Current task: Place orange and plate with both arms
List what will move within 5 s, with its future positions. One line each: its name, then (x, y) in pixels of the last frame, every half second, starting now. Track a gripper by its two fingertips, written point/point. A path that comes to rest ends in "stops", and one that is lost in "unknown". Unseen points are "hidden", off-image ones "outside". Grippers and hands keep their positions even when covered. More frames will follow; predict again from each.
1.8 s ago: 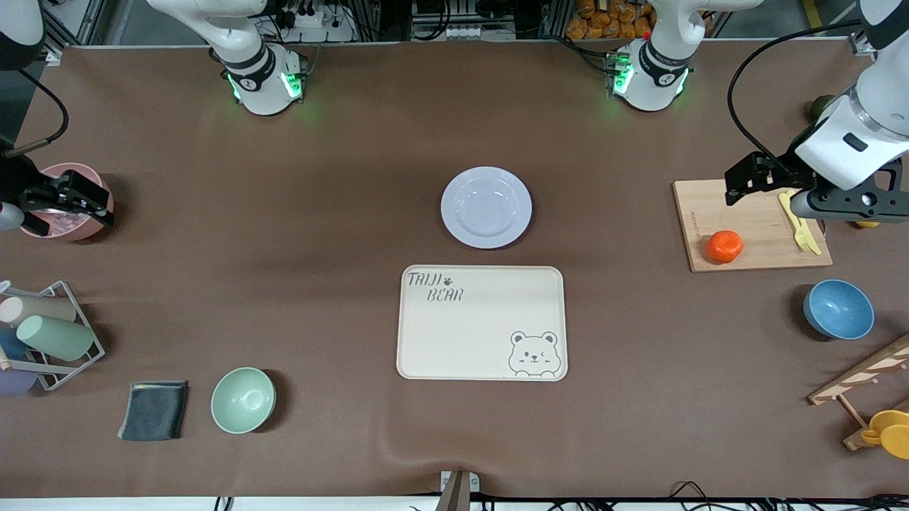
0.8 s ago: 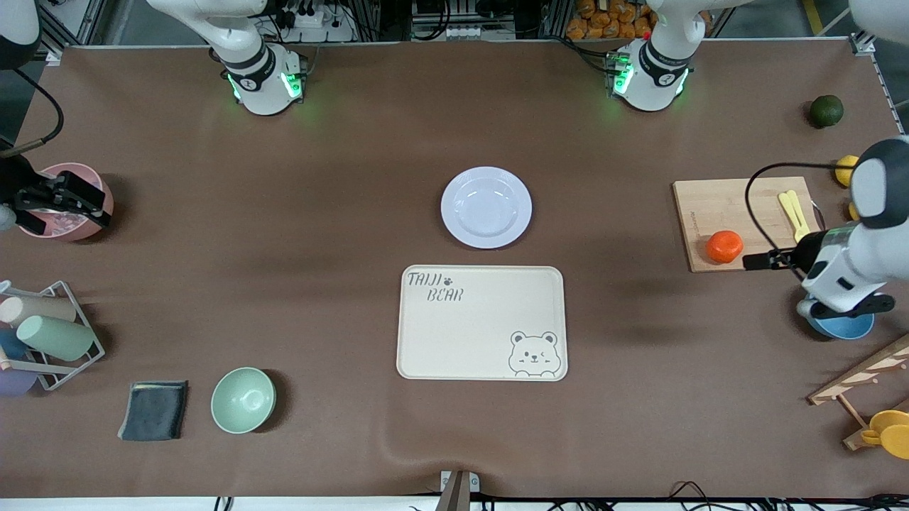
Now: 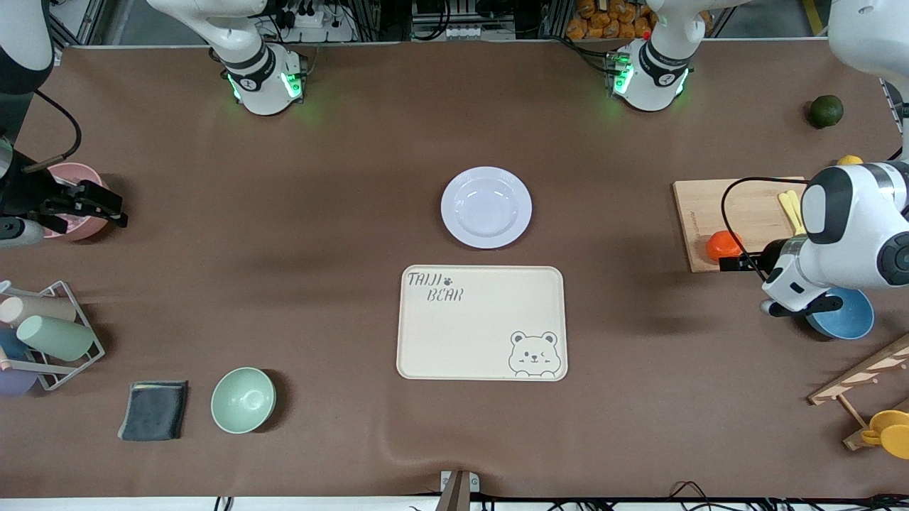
robot's left gripper: (723, 263)/(765, 257) (722, 259)/(764, 258) (709, 249)/(749, 257) (708, 241)/(747, 253) (705, 235)/(742, 249) (708, 244)/(736, 255) (689, 255)/(720, 262) (632, 252)/(663, 255) (550, 233)/(579, 233) (489, 207)/(517, 206) (469, 192)/(495, 191)
robot's right gripper: (68, 228)/(123, 222) (68, 227)/(123, 222) (67, 227)/(122, 222) (65, 225)/(119, 221) (69, 225)/(124, 221) (77, 226)/(131, 220) (116, 231)/(164, 224) (193, 230)/(232, 226) (252, 236)/(287, 232) (297, 235)/(327, 233) (327, 229)/(353, 227)

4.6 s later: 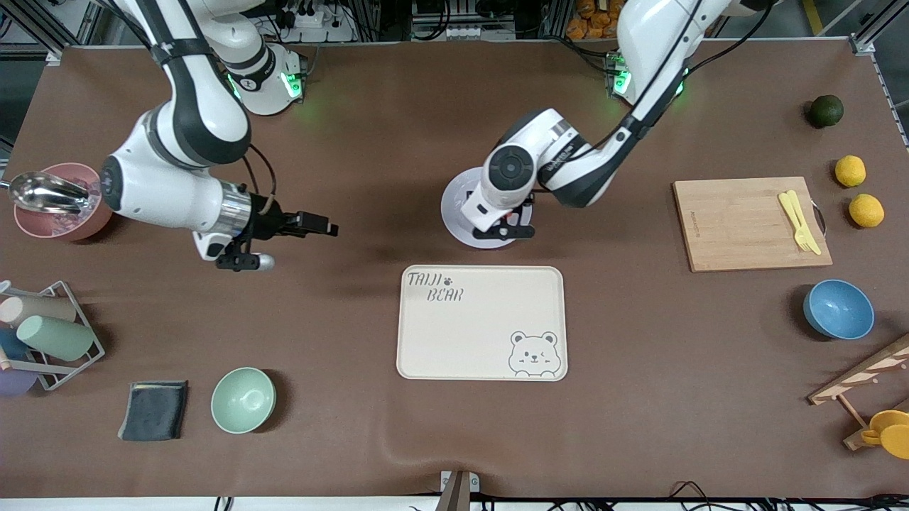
orange: hidden hidden hidden hidden (480, 204) (480, 205) (480, 206) (480, 206) (480, 206) (487, 212) (508, 228)
white plate: (486, 207) (486, 207) (486, 207) (486, 207) (486, 207) (486, 207) (486, 207) (486, 207) (486, 207) (491, 209) (498, 221)
robot's left gripper: (483, 204)/(511, 203) (469, 193)/(496, 192) (467, 202)/(494, 201) (462, 214)/(499, 212) (489, 262)/(530, 259) (556, 297)/(602, 293) (619, 285)/(668, 284) (657, 256)/(710, 258) (700, 212)/(758, 216) (737, 185)/(797, 190) (734, 184)/(792, 190)
robot's right gripper: (305, 233)/(335, 231) (330, 229)/(355, 227) (349, 230)/(367, 227) (376, 228)/(388, 223) (400, 225)/(410, 221) (424, 217)/(432, 213) (429, 220)/(436, 217) (438, 217)/(444, 213) (442, 217)/(447, 214) (454, 211)/(455, 211) (460, 221)/(460, 220)

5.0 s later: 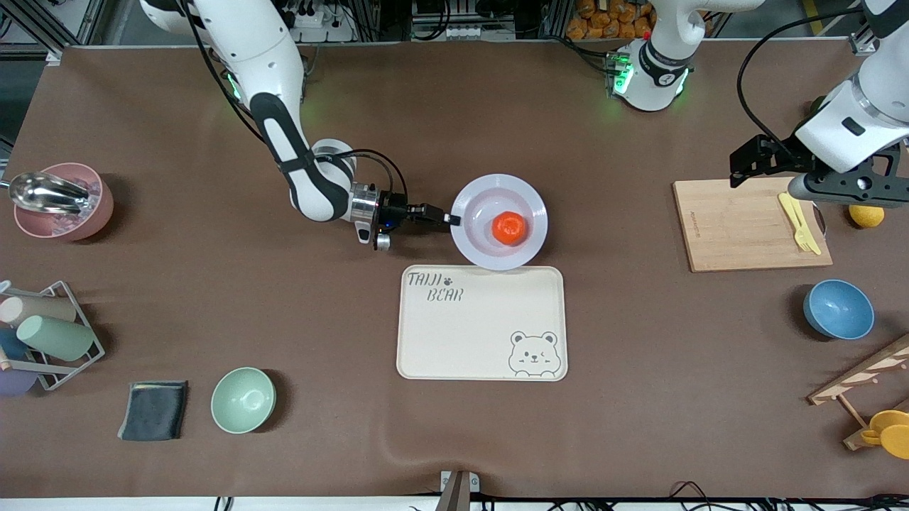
orange: (508, 229) (504, 273) (502, 311) (504, 322) stops
white plate: (498, 221) (491, 261) (489, 299) (488, 317) stops
robot's right gripper: (460, 221)/(460, 221) (451, 250)/(452, 250) (451, 291)/(451, 291) (450, 307)/(451, 308) (443, 305)/(449, 307) (423, 305)/(431, 310) (382, 304)/(397, 314) (299, 305)/(320, 314) (240, 309)/(266, 314) (178, 300)/(212, 300) (109, 269)/(151, 262)

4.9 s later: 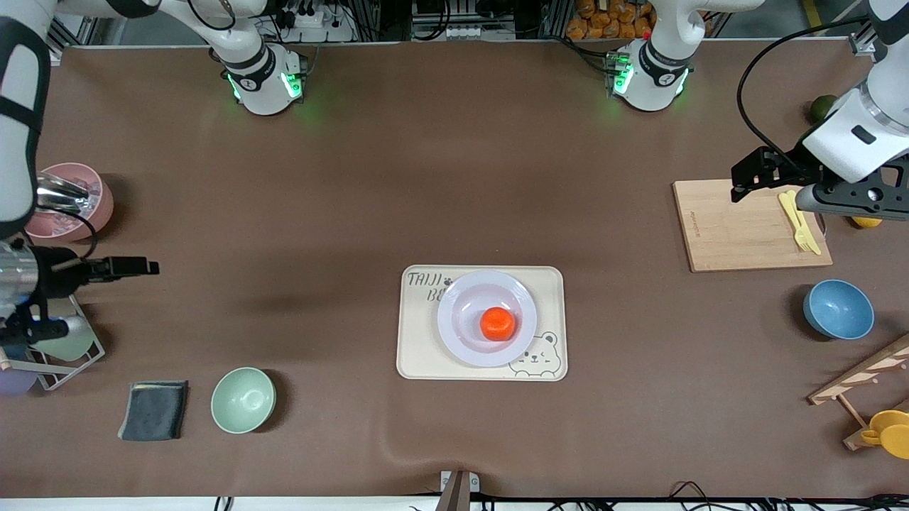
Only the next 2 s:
robot's right gripper: (113, 274)/(155, 267) (83, 223)/(127, 218) (77, 183)/(124, 177) (87, 196)/(135, 189) (82, 202)/(133, 196)

